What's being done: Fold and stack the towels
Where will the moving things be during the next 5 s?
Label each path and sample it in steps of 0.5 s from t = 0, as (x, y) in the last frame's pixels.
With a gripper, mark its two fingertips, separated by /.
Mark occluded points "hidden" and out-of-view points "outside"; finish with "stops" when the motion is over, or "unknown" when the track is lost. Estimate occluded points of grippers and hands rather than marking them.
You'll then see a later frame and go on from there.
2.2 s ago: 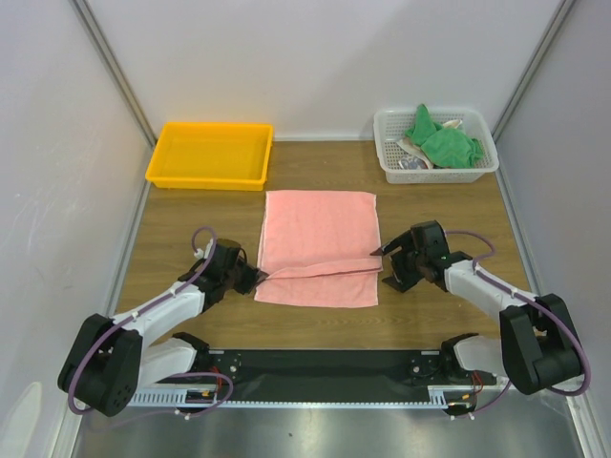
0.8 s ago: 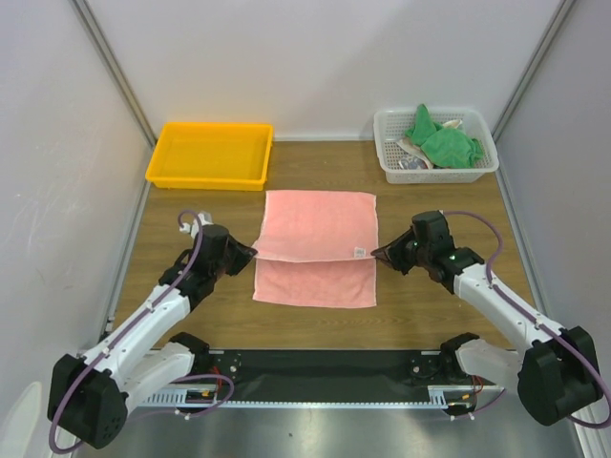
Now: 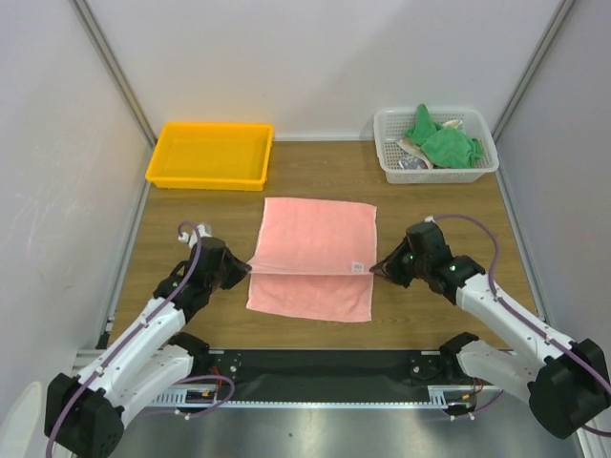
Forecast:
pink towel: (314, 259) (314, 262) (314, 267) (314, 267) (313, 264) (315, 271) (316, 272) (318, 273) (318, 273) (318, 272) (320, 267)
robot's left gripper: (248, 266)/(248, 266) (243, 247)/(243, 247) (246, 284)/(246, 284) (246, 260)/(246, 260) (237, 237)/(237, 237) (246, 284)/(246, 284) (229, 302)/(251, 291) (242, 262)/(263, 255) (282, 244)/(283, 244) (278, 256)/(278, 256) (275, 257)/(275, 257)
robot's right gripper: (373, 270)/(373, 270) (373, 264)/(373, 264) (373, 298)/(373, 298) (369, 266)/(369, 266) (377, 253)/(377, 253) (375, 305)/(375, 305) (371, 318)/(382, 324) (362, 281)/(385, 288) (370, 251)/(376, 254) (362, 253)/(364, 254) (364, 237)/(367, 238)

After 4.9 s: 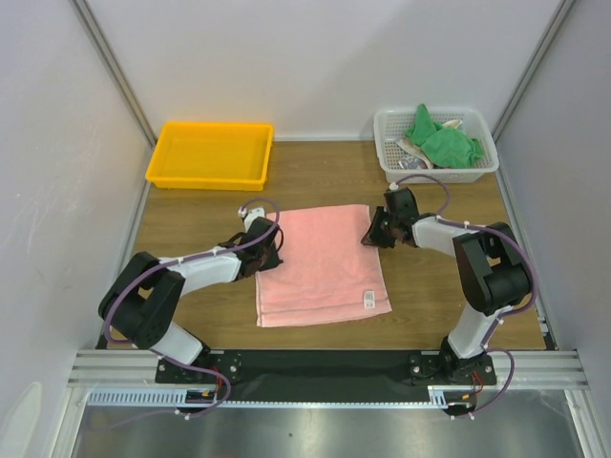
pink towel: (320, 267) (320, 267) (320, 267) (320, 267) (320, 267) (320, 267) (320, 267) (320, 267) (320, 267) (319, 263) (319, 235)
robot's left gripper: (276, 259)/(276, 259) (274, 224)/(275, 224) (270, 231)/(271, 231) (262, 230)/(271, 229) (244, 251)/(261, 247) (249, 266)/(262, 261) (255, 265)/(261, 263) (259, 263)/(259, 263) (259, 263)/(259, 263) (258, 263)/(258, 263) (255, 206)/(255, 206)
robot's right gripper: (363, 241)/(364, 241) (371, 210)/(374, 211) (362, 215)/(363, 215) (365, 216)/(366, 217) (369, 219)/(384, 223) (374, 240)/(390, 244) (378, 248)/(394, 252) (375, 245)/(393, 250) (358, 248)/(373, 250) (368, 251)/(368, 251) (376, 212)/(376, 212)

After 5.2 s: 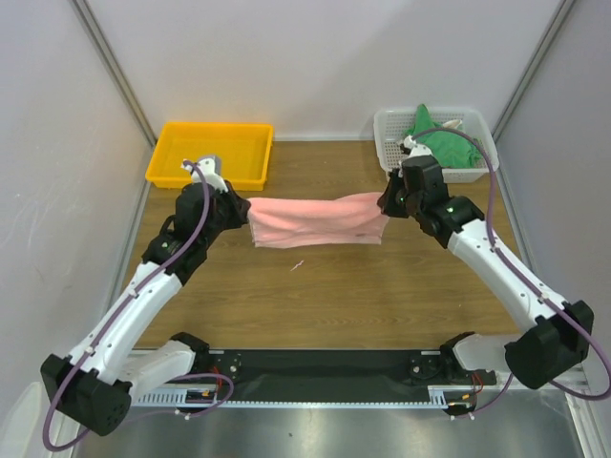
pink towel: (319, 221) (322, 234) (325, 265) (326, 269) (322, 241) (324, 260) (326, 270) stops
robot's left gripper: (248, 202)/(248, 202) (241, 216)/(241, 216) (239, 249)/(239, 249) (256, 245)/(256, 245) (250, 192)/(250, 192) (246, 271)/(258, 266) (248, 244)/(266, 238) (273, 238)/(281, 236) (261, 244)/(282, 239) (250, 257)/(275, 252) (255, 274)/(275, 267)
robot's right gripper: (382, 201)/(382, 201) (392, 211)/(392, 211) (395, 244)/(395, 244) (384, 238)/(384, 238) (380, 198)/(380, 198) (379, 276)/(391, 280) (381, 238)/(395, 242) (378, 252)/(382, 254) (376, 247)/(386, 250) (379, 244)/(406, 251) (378, 259)/(402, 267)

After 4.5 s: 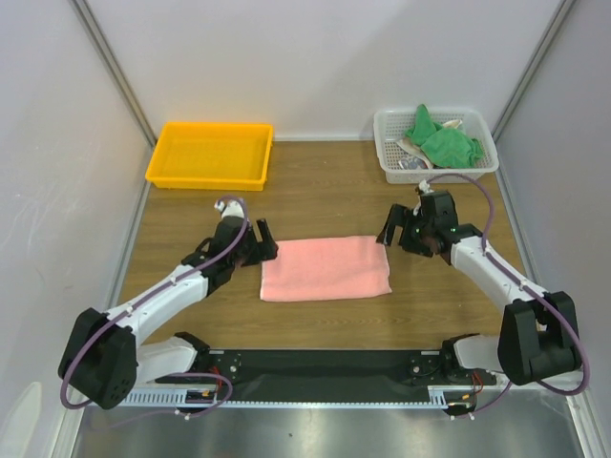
pink towel: (326, 269) (326, 269) (326, 268) (324, 267) (323, 266) (321, 255) (304, 204) (279, 154) (270, 156) (290, 176) (333, 212)
yellow tray: (211, 156) (211, 156) (211, 156) (211, 156) (211, 156) (211, 156) (211, 156) (211, 156) (211, 156) (227, 168) (260, 211)
robot's left gripper: (251, 252)/(276, 246) (254, 274)/(275, 268) (264, 268)/(272, 265) (268, 265)/(271, 264) (270, 262)/(270, 262) (265, 254)/(266, 254) (247, 194)/(247, 194) (209, 117)/(209, 117) (221, 157)/(221, 157) (240, 182)/(240, 182) (285, 236)/(285, 236)
robot's right gripper: (378, 239)/(406, 247) (378, 260)/(403, 268) (371, 250)/(390, 257) (372, 256)/(392, 264) (367, 264)/(378, 269) (371, 262)/(371, 262) (358, 195)/(358, 195) (315, 139)/(315, 140) (309, 153)/(309, 153) (328, 178)/(328, 178) (375, 204)/(375, 204)

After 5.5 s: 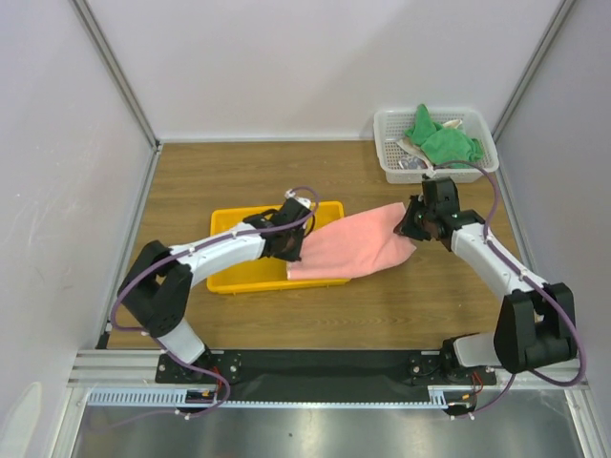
pink towel: (351, 244) (302, 225) (282, 239) (281, 253) (279, 251) (273, 249) (273, 249) (270, 241) (257, 210) (239, 172) (229, 172)
yellow tray: (279, 248) (279, 248) (279, 248) (279, 248) (277, 248) (271, 245) (271, 245) (268, 237) (254, 205) (237, 169) (228, 169)
robot's left gripper: (292, 255)/(292, 255) (242, 226)/(242, 226) (217, 239)/(218, 239) (218, 249)/(219, 249) (218, 251)/(219, 251) (200, 224)/(227, 220) (193, 241)/(211, 236) (198, 252)/(207, 250) (189, 215)/(193, 215) (170, 166)/(183, 170) (150, 135)/(182, 140)
robot's right gripper: (398, 230)/(398, 230) (353, 208)/(353, 208) (331, 225)/(331, 225) (330, 244)/(330, 244) (326, 241)/(329, 242) (317, 216)/(340, 217) (338, 226)/(358, 228) (341, 231)/(359, 233) (355, 208)/(371, 212) (360, 205)/(377, 209) (361, 195)/(378, 201)

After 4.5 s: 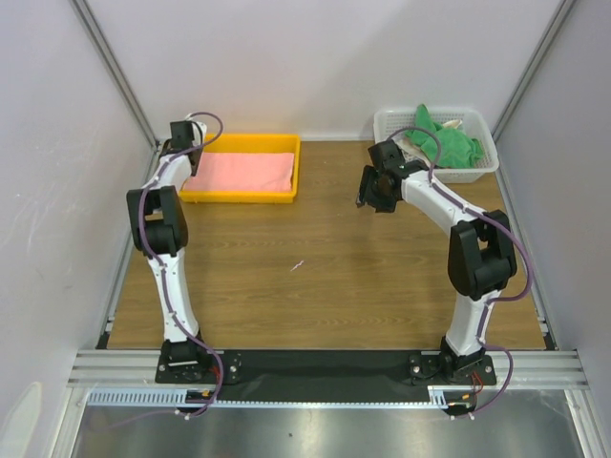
pink towel: (240, 172) (230, 172) (226, 172) (226, 172) (225, 172) (209, 166) stops
yellow tray: (238, 169) (228, 169) (225, 169) (225, 169) (224, 169) (208, 163) (203, 160) stops
robot's left gripper: (174, 167)/(186, 170) (147, 140)/(178, 146) (267, 138)/(294, 139) (284, 174)/(303, 175) (279, 182)/(284, 183) (260, 173)/(264, 173) (256, 169)/(278, 169) (247, 134)/(277, 132) (235, 225)/(264, 219) (221, 248)/(246, 240) (222, 250)/(245, 243)
robot's right gripper: (360, 205)/(377, 210) (360, 196)/(377, 201) (402, 197)/(421, 208) (408, 208)/(428, 218) (407, 207)/(427, 218) (406, 201)/(424, 212) (401, 189)/(426, 204) (401, 161)/(428, 175) (402, 205)/(428, 217) (404, 227)/(427, 237) (407, 235)/(430, 244)

